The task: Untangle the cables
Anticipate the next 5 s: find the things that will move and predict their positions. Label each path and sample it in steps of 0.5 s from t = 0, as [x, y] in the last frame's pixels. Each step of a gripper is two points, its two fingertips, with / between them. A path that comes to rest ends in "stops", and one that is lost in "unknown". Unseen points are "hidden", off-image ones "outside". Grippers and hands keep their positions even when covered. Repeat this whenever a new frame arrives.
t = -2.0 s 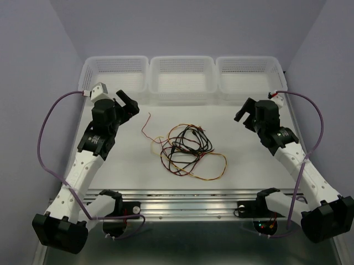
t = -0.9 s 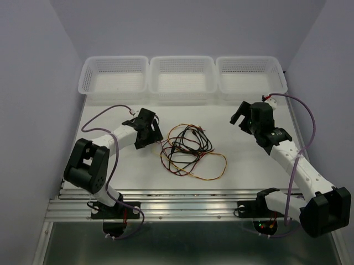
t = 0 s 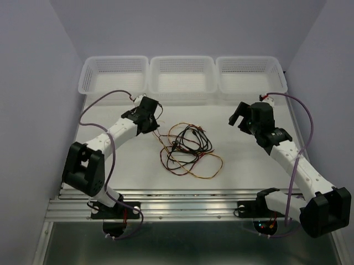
yellow wire: [188, 151] [181, 113] [195, 118] [197, 132] [199, 135] [200, 137] [201, 137] [199, 135] [200, 111] [210, 100] [221, 89]
dark red wire: [189, 152] [182, 119] [194, 126] [197, 137] [198, 139] [199, 140] [200, 140] [196, 138] [180, 110] [177, 103] [174, 96]
red and black twisted wire: [174, 147] [172, 142] [172, 142] [172, 142] [172, 142] [172, 142] [172, 142] [172, 142] [171, 142] [169, 140] [166, 138]
robot's left gripper: [153, 128]/[153, 128] [156, 63]/[156, 63] [194, 73]/[194, 73] [200, 97]/[200, 97] [201, 95]/[201, 95] [205, 97]/[205, 97] [206, 99]/[206, 99] [197, 99]/[197, 99] [128, 73]/[128, 73] [62, 24]/[62, 24] [39, 25]/[39, 25]
robot's right gripper: [230, 118]/[247, 125] [213, 116]/[226, 115] [210, 105]/[216, 95] [213, 88]/[219, 86] [210, 89]/[216, 91] [207, 88]/[212, 90] [208, 88]/[208, 88] [220, 93]/[220, 93] [257, 84]/[257, 84] [316, 42]/[316, 42] [353, 7]/[353, 7]

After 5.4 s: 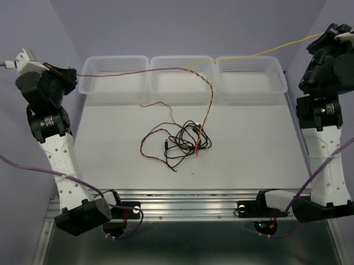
yellow wire: [230, 80] [216, 106] [203, 123] [196, 132] [196, 132] [196, 133] [193, 134] [189, 142] [188, 148] [189, 146] [213, 125]
dark red wire: [171, 91] [173, 120] [176, 138] [177, 147] [177, 147] [178, 146] [180, 146] [181, 147] [180, 149] [180, 148] [172, 125]
robot's left gripper: [76, 70]/[76, 70] [119, 127]/[120, 126] [120, 128]/[134, 117] [186, 112]/[201, 118] [196, 123]/[208, 128] [200, 129]/[200, 129] [187, 112]/[187, 112] [184, 123]/[184, 123] [185, 126]/[185, 126] [186, 128]/[186, 128] [179, 123]/[179, 123]
robot's right gripper: [333, 21]/[333, 21] [251, 58]/[251, 58] [239, 62]/[239, 62] [236, 65]/[236, 65] [238, 60]/[238, 60] [245, 57]/[245, 57] [256, 98]/[256, 98] [226, 110]/[241, 110] [200, 129]/[206, 113] [184, 124]/[188, 114] [205, 98]/[205, 98]

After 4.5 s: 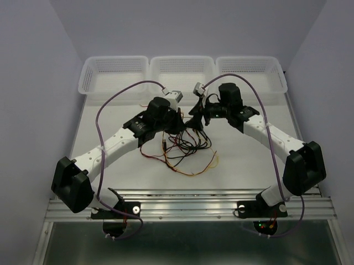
yellow wire: [188, 148] [212, 127] [236, 105] [246, 94] [255, 102] [262, 109] [268, 115] [265, 99] [261, 51] [265, 41] [260, 54]
dark red wire: [180, 149] [173, 126] [165, 104] [155, 93] [145, 102] [130, 114] [110, 131] [115, 127] [125, 125] stops
robot's left gripper: [186, 128]/[186, 128] [179, 123]/[179, 123] [116, 91]/[116, 91] [93, 99]/[93, 99] [85, 107]/[85, 107] [80, 111]/[80, 111] [63, 118]/[63, 118] [105, 99]/[105, 99] [129, 104]/[129, 104] [132, 104]/[132, 104] [134, 106]/[134, 106]
robot's right gripper: [184, 124]/[188, 114] [205, 98]/[205, 98] [265, 64]/[265, 64] [287, 66]/[287, 66] [302, 87]/[302, 87] [300, 90]/[300, 90] [311, 97]/[311, 97] [277, 71]/[277, 71] outside outside [266, 55]/[266, 55]

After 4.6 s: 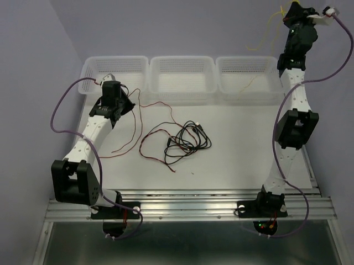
yellow wire: [267, 41] [258, 57] [250, 73] [246, 81] stops
dark red wire: [127, 126] [127, 126] [128, 125] [139, 104] [165, 52] [177, 46] [179, 66] [183, 84] stops
robot's left gripper: [132, 105]/[132, 105] [134, 105]/[134, 105] [134, 105]/[134, 105] [138, 90]/[138, 90] [145, 14]/[145, 14] outside [174, 48]/[174, 48] [183, 73]/[183, 73] [183, 64]/[196, 61] [178, 62]/[194, 60] [156, 105]/[172, 102]
robot's right gripper: [294, 1]/[294, 1] [263, 57]/[263, 58] [253, 65]/[265, 74] [242, 63]/[258, 68] [241, 82]/[256, 87] [241, 87]/[256, 92] [237, 96]/[252, 101] [236, 98]/[251, 102] [235, 100]/[250, 105] [234, 101]/[248, 105] [198, 124]/[213, 122]

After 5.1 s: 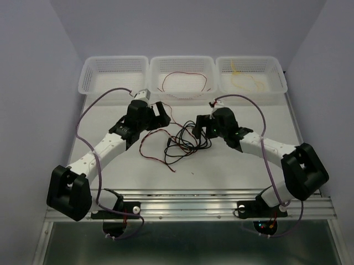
red and black twisted wire: [164, 136] [165, 136] [165, 135] [166, 133] [167, 133] [168, 132] [167, 131] [164, 126] [153, 111] [140, 99] [119, 94]
black USB cable: [188, 141] [187, 138] [185, 134] [185, 127] [187, 126] [188, 125] [186, 126] [191, 127] [214, 128] [230, 130] [230, 130]
robot's left gripper: [154, 122]/[170, 119] [149, 138]/[165, 134] [151, 135]/[167, 131] [153, 131]/[169, 127] [157, 133]/[172, 131] [163, 131]/[176, 128] [163, 120]/[174, 112] [165, 116]/[165, 116] [108, 78]/[108, 78] [74, 77]/[74, 77] [51, 53]/[51, 53]
robot's right gripper: [193, 131]/[208, 129] [191, 133]/[200, 133] [193, 128]/[193, 128] [199, 95]/[199, 95] [202, 104]/[202, 104] [202, 104]/[202, 104] [200, 106]/[200, 106] [202, 106]/[202, 106] [241, 98]/[241, 98] [261, 112]/[261, 112] [257, 114]/[257, 114]

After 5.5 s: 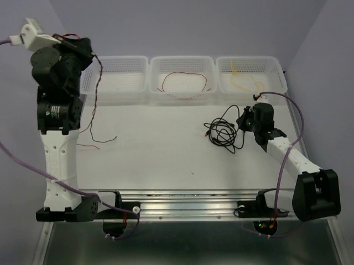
red and black twisted wire: [92, 98] [139, 116] [178, 138] [185, 145] [188, 146] [185, 146] [185, 146] [185, 146] [184, 147] [183, 145] [183, 142]
robot's left gripper: [87, 39]/[87, 39] [153, 46]/[153, 46] [196, 111]/[196, 111] [206, 128]/[212, 128] [174, 122]/[193, 120] [127, 140]/[140, 128] [133, 139]/[139, 126] [134, 137]/[136, 132] [134, 136]/[134, 136] [144, 125]/[144, 125] [153, 102]/[153, 102]
robot's right gripper: [236, 120]/[236, 120] [227, 119]/[243, 121] [231, 116]/[248, 118] [229, 117]/[245, 119] [230, 113]/[246, 115] [230, 115]/[246, 118] [230, 117]/[246, 120] [230, 117]/[247, 120] [232, 113]/[248, 116] [199, 126]/[214, 124] [184, 127]/[197, 125]

